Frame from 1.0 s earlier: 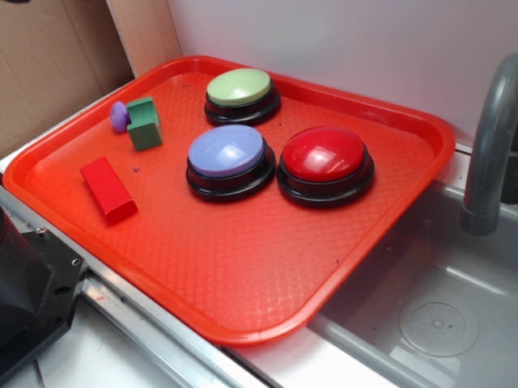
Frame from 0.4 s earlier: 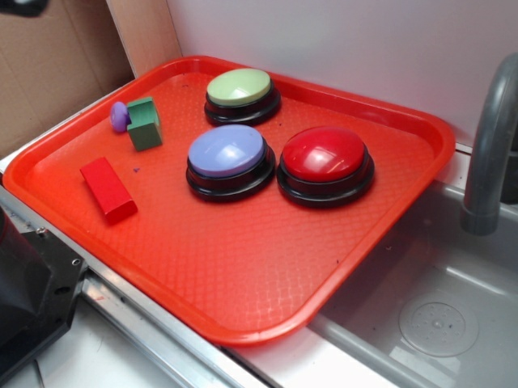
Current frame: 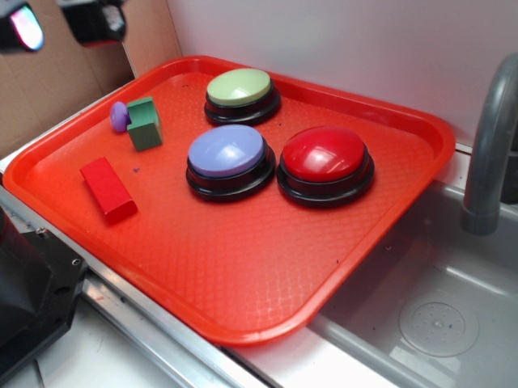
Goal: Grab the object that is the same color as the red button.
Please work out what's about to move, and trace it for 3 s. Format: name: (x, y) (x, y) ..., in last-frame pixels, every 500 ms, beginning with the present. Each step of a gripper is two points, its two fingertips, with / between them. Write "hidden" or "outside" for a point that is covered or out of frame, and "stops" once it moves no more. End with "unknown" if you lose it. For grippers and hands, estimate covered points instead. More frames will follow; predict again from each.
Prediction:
red rectangular block: (108, 191) (108, 191) (108, 191) (109, 190) (113, 181) (115, 133) (113, 67)
robot's right gripper: (43, 56)/(109, 46) (73, 123)/(137, 96) (78, 179)/(131, 149) (87, 194)/(138, 167) (101, 190)/(139, 171) (107, 125)/(150, 113) (129, 62)/(167, 58)

